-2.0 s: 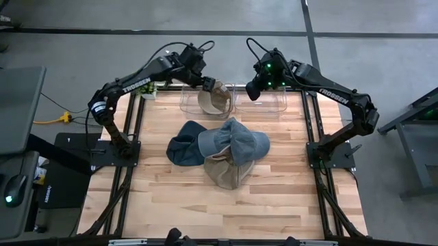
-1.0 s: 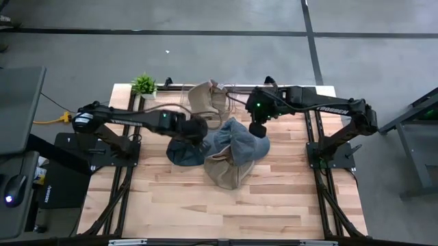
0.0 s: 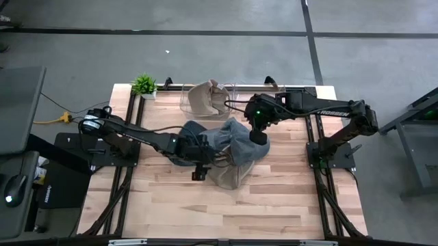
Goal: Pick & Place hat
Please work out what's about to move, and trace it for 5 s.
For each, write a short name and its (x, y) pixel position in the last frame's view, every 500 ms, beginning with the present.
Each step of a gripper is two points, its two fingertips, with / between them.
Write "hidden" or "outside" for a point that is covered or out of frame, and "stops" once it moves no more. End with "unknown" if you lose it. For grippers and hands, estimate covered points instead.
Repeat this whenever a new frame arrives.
beige baseball cap: (229, 167) (229, 167) (229, 167) (228, 167) (220, 161) (209, 153) (205, 143) (202, 136) (192, 129) (185, 125) (187, 123)
robot's left gripper: (212, 152)/(211, 166) (215, 153)/(214, 168) (217, 148)/(217, 160) (214, 160)/(214, 160) (206, 157)/(206, 157) (199, 145)/(199, 145) (194, 135)/(194, 135) (191, 126)/(191, 126) (185, 117)/(185, 117) (176, 112)/(176, 112) (182, 108)/(182, 108)
robot's right gripper: (250, 124)/(250, 124) (250, 124)/(250, 124) (249, 124)/(249, 124) (248, 123)/(248, 123) (247, 124)/(247, 124) (244, 130)/(244, 130) (233, 131)/(234, 128) (217, 136)/(223, 129) (205, 136)/(213, 131) (199, 134)/(204, 133) (204, 135)/(208, 134)

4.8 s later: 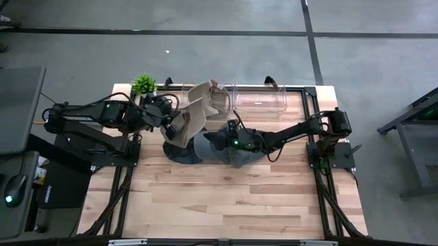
beige baseball cap: (186, 124) (189, 121) (192, 119) (196, 118) (198, 115) (197, 115) (197, 115) (207, 112) (225, 106) (217, 102) (216, 100)
robot's left gripper: (179, 111)/(179, 111) (185, 105)/(185, 105) (187, 105)/(187, 105) (190, 105)/(190, 105) (189, 107)/(189, 107) (188, 112)/(188, 112) (175, 105)/(178, 112) (170, 102)/(174, 109) (188, 109)/(193, 116) (185, 97)/(192, 102) (192, 102)/(198, 108)
robot's right gripper: (204, 135)/(207, 134) (204, 135)/(208, 134) (205, 127)/(209, 127) (204, 124)/(208, 124) (205, 120)/(206, 120) (205, 117)/(206, 116) (205, 119)/(205, 119) (221, 114)/(221, 114) (240, 104)/(240, 103) (234, 96)/(234, 95) (233, 95)/(233, 95)

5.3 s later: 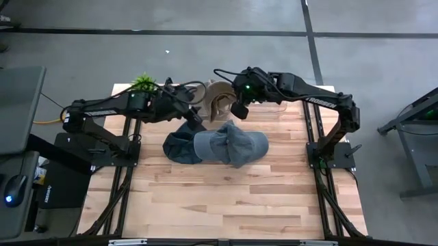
beige baseball cap: (217, 101) (216, 100) (216, 100) (216, 99) (215, 99) (215, 99) (216, 96) (218, 92) (221, 90) (225, 88) (228, 89)
robot's left gripper: (194, 100)/(200, 107) (195, 99)/(201, 105) (201, 100)/(207, 106) (206, 103)/(211, 108) (206, 104)/(206, 104) (206, 104)/(206, 104) (203, 99)/(203, 99) (201, 92)/(201, 92) (210, 88)/(210, 88) (215, 87)/(215, 87) (218, 88)/(218, 88)
robot's right gripper: (236, 94)/(236, 93) (233, 90)/(233, 90) (230, 93)/(230, 92) (228, 95)/(228, 94) (229, 95)/(229, 95) (227, 95)/(229, 90) (245, 79)/(251, 70) (247, 93)/(251, 85) (248, 104)/(250, 96) (245, 102)/(246, 94) (234, 99)/(234, 90)

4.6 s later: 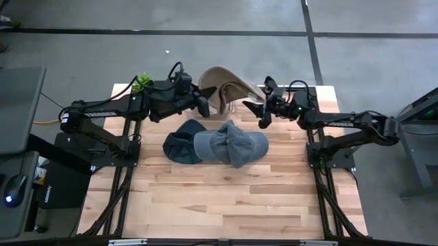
beige baseball cap: (226, 88) (228, 90) (229, 91) (229, 93) (233, 101) (229, 102) (207, 92) (200, 92) (205, 97) stops
robot's left gripper: (216, 87)/(216, 87) (218, 88)/(218, 88) (219, 91)/(219, 91) (220, 93)/(220, 94) (191, 75)/(198, 83) (166, 78)/(172, 85) (161, 78)/(167, 87) (139, 74)/(144, 84) (131, 78)/(136, 87) stops
robot's right gripper: (243, 102)/(244, 93) (232, 98)/(233, 88) (229, 92)/(229, 87) (229, 88)/(229, 88) (229, 92)/(229, 92) (231, 94)/(231, 94) (209, 85)/(209, 85) (201, 90)/(201, 90) (209, 97)/(209, 97) (205, 98)/(205, 98) (199, 101)/(199, 101)

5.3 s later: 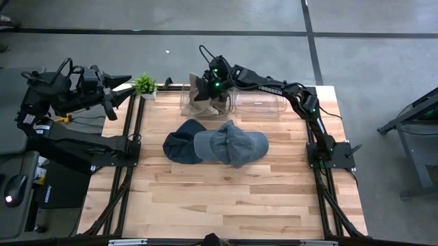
robot's right gripper: (195, 100)/(195, 100) (195, 103)/(195, 103) (195, 103)/(195, 103) (199, 100)/(199, 100) (205, 95)/(205, 95) (213, 97)/(213, 97) (214, 96)/(214, 96) (213, 98)/(213, 98) (203, 96)/(208, 96) (207, 92)/(213, 92) (212, 85)/(218, 83)

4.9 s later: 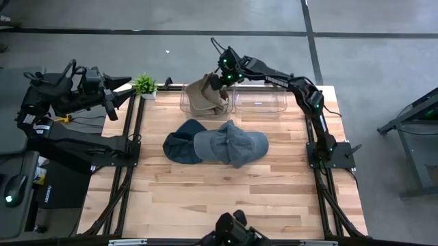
robot's right gripper: (212, 86)/(218, 84) (212, 85)/(218, 82) (218, 101)/(222, 97) (219, 104)/(223, 98) (216, 106)/(220, 100) (219, 107)/(222, 104) (218, 105)/(218, 105) (216, 105)/(216, 105) (218, 108)/(218, 108) (221, 106)/(221, 106) (219, 107)/(222, 106)

